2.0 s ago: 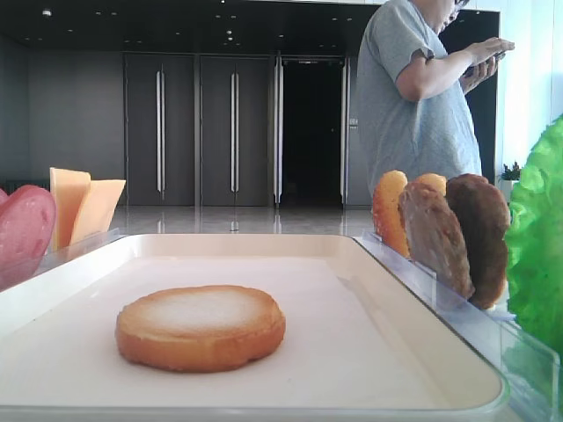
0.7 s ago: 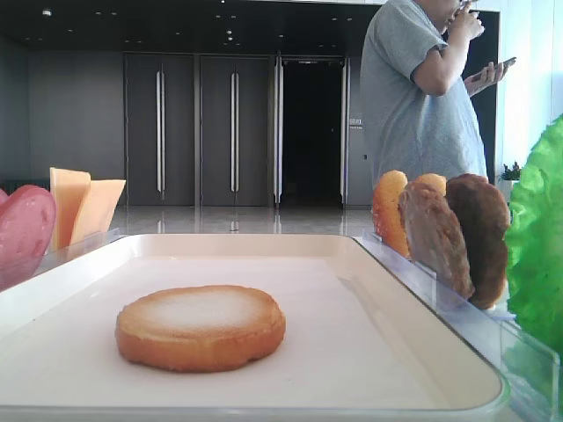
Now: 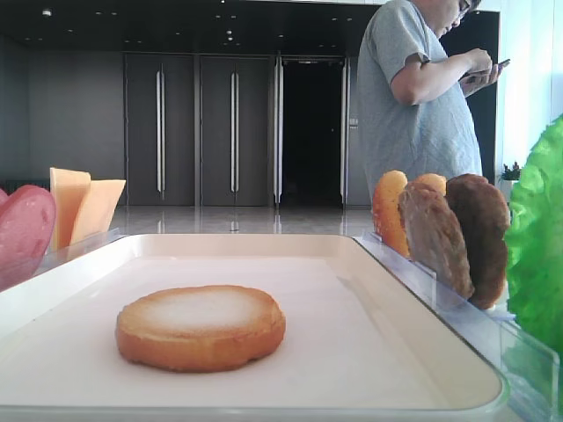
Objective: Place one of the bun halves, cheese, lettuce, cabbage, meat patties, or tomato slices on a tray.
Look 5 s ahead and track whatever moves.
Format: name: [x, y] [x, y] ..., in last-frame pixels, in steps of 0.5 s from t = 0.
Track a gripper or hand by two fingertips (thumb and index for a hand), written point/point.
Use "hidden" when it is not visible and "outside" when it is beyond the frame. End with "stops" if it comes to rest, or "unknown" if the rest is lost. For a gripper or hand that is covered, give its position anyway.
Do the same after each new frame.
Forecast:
hand on the left: [486, 67]/[489, 70] [484, 63]/[487, 69] [501, 67]/[508, 72] [517, 102]/[523, 110] [499, 196]/[509, 207] [489, 215]/[483, 232] [511, 204]/[513, 222] [523, 194]/[528, 213] [496, 205]/[500, 224] [518, 196]/[519, 224] [524, 197]/[527, 228]
hand on the right: [487, 65]/[501, 67] [486, 65]/[500, 63] [484, 57]/[500, 56] [504, 34]/[525, 33] [517, 40]/[541, 43] [558, 59]/[561, 61] outside outside outside outside [524, 24]/[541, 31]

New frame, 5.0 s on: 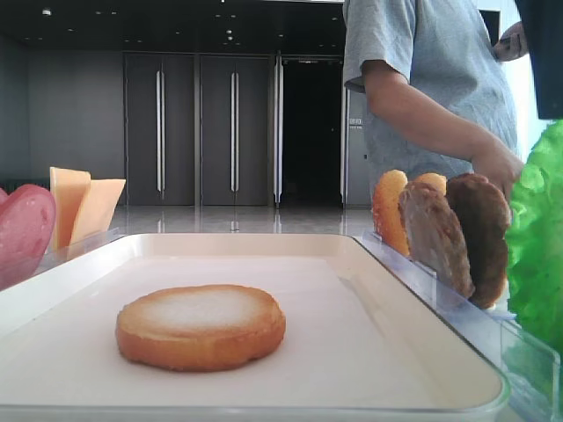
green lettuce leaf: [556, 239] [548, 216] [540, 192] [452, 143] [338, 85] [213, 33] [135, 53] [57, 133] [96, 178] [106, 189] [121, 212]
hand on the right: [524, 24]/[541, 31] [525, 24]/[541, 32] [525, 25]/[541, 33] [528, 25]/[542, 33] [531, 25]/[543, 33] [532, 25]/[543, 34] [529, 25]/[540, 34] [511, 25]/[537, 35] [515, 29]/[537, 34] stops
robot's right gripper: outside outside outside outside outside outside outside [107, 14]/[110, 19] [144, 75]/[148, 79] [147, 84]/[150, 88] [156, 122]/[159, 126]

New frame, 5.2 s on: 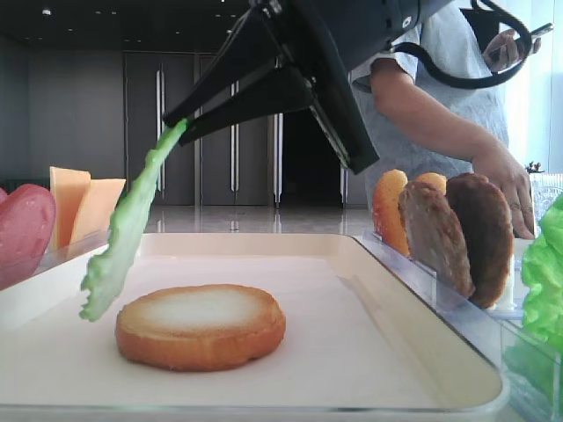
green lettuce leaf: [128, 223] [127, 228] [128, 250] [142, 249] [153, 247] [157, 255] [161, 263] [165, 271] [172, 279] [181, 286] [188, 293]
hand on the left: [527, 207]/[534, 236] [529, 209]/[534, 235] [510, 217]/[506, 237] outside outside outside outside outside outside outside outside
hand on the right: [514, 31]/[538, 40] [524, 34]/[550, 40] outside outside outside outside outside outside outside outside outside
robot's right gripper: [176, 124]/[179, 128] [177, 125]/[180, 129] [178, 157]/[181, 161] [202, 153]/[205, 157] [204, 155]/[206, 159] [209, 161]/[212, 164] [216, 166]/[219, 169] [233, 187]/[235, 190] [235, 190]/[241, 197] [221, 173]/[257, 215] [218, 173]/[276, 235]

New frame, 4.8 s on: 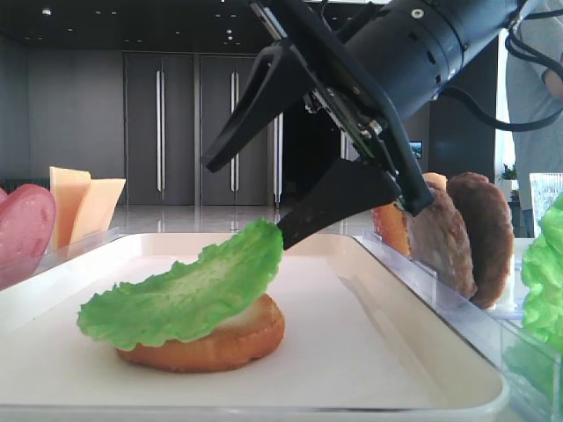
green lettuce leaf: [187, 291] [189, 298] [191, 304] stops
robot's right gripper: [221, 174]/[269, 228] [227, 181]/[292, 247] [219, 85]/[283, 164] outside/[292, 35] [391, 32]/[454, 44] [465, 46]/[532, 51] outside outside outside outside outside

